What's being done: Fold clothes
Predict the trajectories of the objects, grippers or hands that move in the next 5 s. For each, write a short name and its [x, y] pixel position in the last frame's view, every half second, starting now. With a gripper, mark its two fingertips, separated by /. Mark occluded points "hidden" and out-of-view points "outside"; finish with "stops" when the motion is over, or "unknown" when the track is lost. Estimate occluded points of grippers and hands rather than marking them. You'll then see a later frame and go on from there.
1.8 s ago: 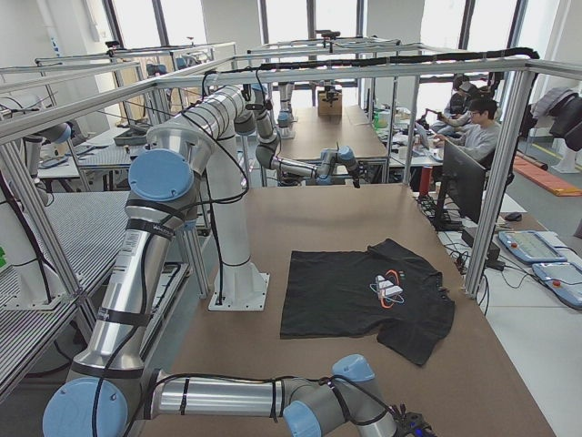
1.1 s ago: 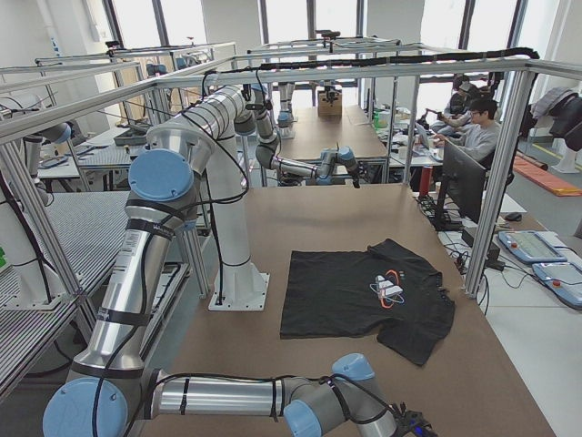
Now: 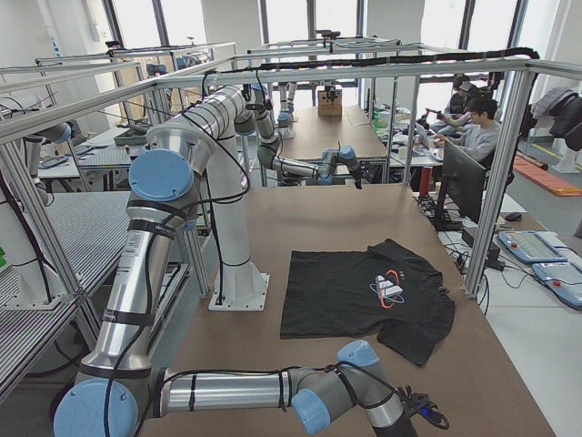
left gripper: [357, 189]/[361, 188] [363, 194]/[368, 194] [370, 202]/[375, 202] [378, 215]/[384, 217] [385, 227]/[390, 231] [384, 234]/[389, 237] [386, 237]/[390, 240] [389, 237]/[393, 238] [393, 236]/[396, 236] [394, 243]/[397, 243] [395, 255]/[398, 254]
right gripper: outside outside [444, 429]/[452, 428] [434, 403]/[441, 402] [425, 382]/[431, 379] [419, 380]/[425, 377] [416, 380]/[422, 376] stops

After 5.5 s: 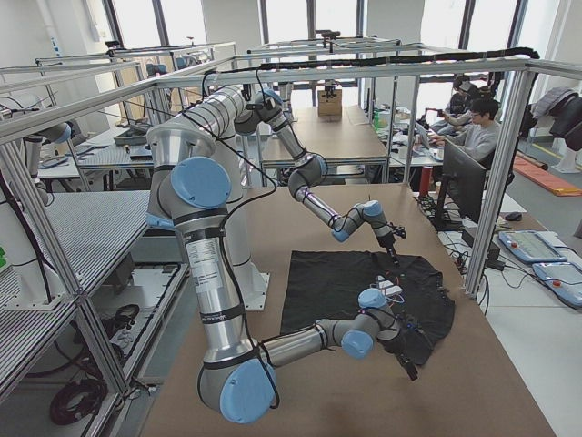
left gripper: [397, 266]/[398, 265] [400, 265]/[403, 264] [400, 265]/[402, 264] [399, 266]/[402, 265] [399, 266]/[402, 265] [399, 266]/[402, 265] [399, 266]/[402, 265] [399, 266]/[402, 265] [401, 263]/[403, 262] [404, 256]/[406, 255] [404, 256]/[406, 255]
right gripper: [412, 381]/[417, 377] [417, 376]/[423, 372] [419, 371]/[425, 368] [421, 366]/[428, 364] [422, 363]/[429, 361] [422, 367]/[430, 366] [421, 370]/[429, 370] [417, 365]/[424, 365] [414, 350]/[420, 348] [414, 317]/[418, 315] [411, 302]/[415, 300]

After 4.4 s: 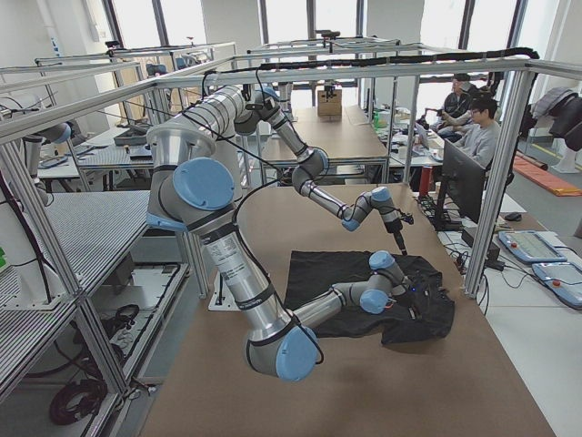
left gripper: [404, 256]/[406, 255] [404, 256]/[406, 255] [404, 256]/[406, 255] [397, 255]/[400, 254] [379, 251]/[383, 250] [361, 248]/[365, 247] [339, 247]/[343, 246] [313, 248]/[317, 248] [299, 249]/[304, 249] [295, 251]/[299, 250] [292, 252]/[295, 251]
right gripper: [415, 320]/[418, 318] [412, 305]/[416, 303] [409, 290]/[413, 288] [397, 284]/[402, 283] [370, 295]/[376, 294] [343, 306]/[350, 305] [315, 315]/[323, 314] [286, 322]/[294, 320] [274, 326]/[282, 324] stops

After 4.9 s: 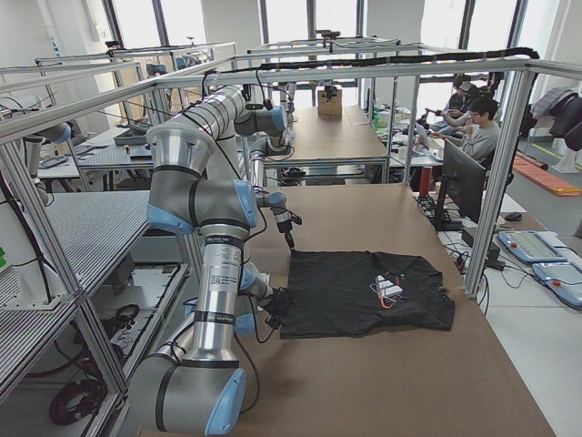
black T-shirt: [364, 294] [364, 294] [364, 294] [364, 294] [364, 294] [367, 293] [371, 290] [372, 286] [332, 283] [311, 281] [318, 282]
left gripper: [292, 252]/[295, 251] [292, 252]/[295, 251] [293, 252]/[295, 251] [293, 251]/[295, 251] [293, 251]/[295, 251] [298, 243]/[300, 243] [310, 227]/[312, 227] [319, 212]/[321, 212] [287, 204]/[289, 204] [278, 202]/[280, 202] [302, 208]/[304, 208]
right gripper: [274, 330]/[281, 328] [274, 333]/[281, 331] [275, 336]/[281, 333] [276, 338]/[281, 336] [279, 336]/[283, 333] [287, 326]/[290, 324] [299, 307]/[302, 305] [307, 289]/[311, 287] [268, 285]/[272, 283] [255, 284]/[259, 282] [281, 288]/[285, 286]

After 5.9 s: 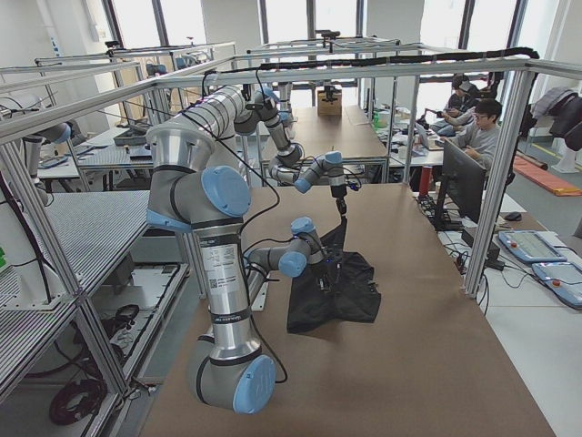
left gripper: [343, 218]/[345, 218] [353, 229]/[355, 229] [363, 241]/[365, 241] [364, 242]/[366, 242] [363, 242]/[365, 241] [353, 239]/[356, 238] [339, 241]/[343, 241] [325, 243]/[329, 243] [316, 245]/[320, 245] stops
right gripper: [326, 294]/[329, 292] [335, 306]/[339, 305] [345, 319]/[349, 317] [346, 319]/[351, 318] [345, 318]/[352, 317] [344, 315]/[352, 313] stops

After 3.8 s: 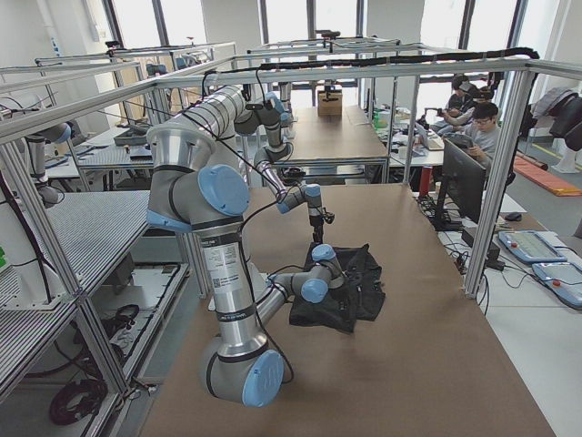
black T-shirt: [338, 286] [338, 286] [338, 286] [338, 286] [349, 286] [360, 287] [371, 288] [376, 288] stops
left gripper: [316, 245]/[320, 245] [316, 245]/[319, 245] [316, 244]/[318, 244] [316, 244]/[317, 244] [340, 247]/[342, 247] [367, 250]/[370, 250] [394, 252]/[397, 252] [405, 255]/[408, 254] [406, 253]/[409, 252] stops
right gripper: [344, 313]/[352, 311] [344, 313]/[352, 311] [344, 313]/[352, 311] [344, 313]/[352, 311] [344, 313]/[352, 312] [344, 314]/[352, 312] [344, 314]/[352, 312] [344, 314]/[352, 312] [340, 319]/[348, 318] [336, 324]/[343, 325] [331, 322]/[338, 324]

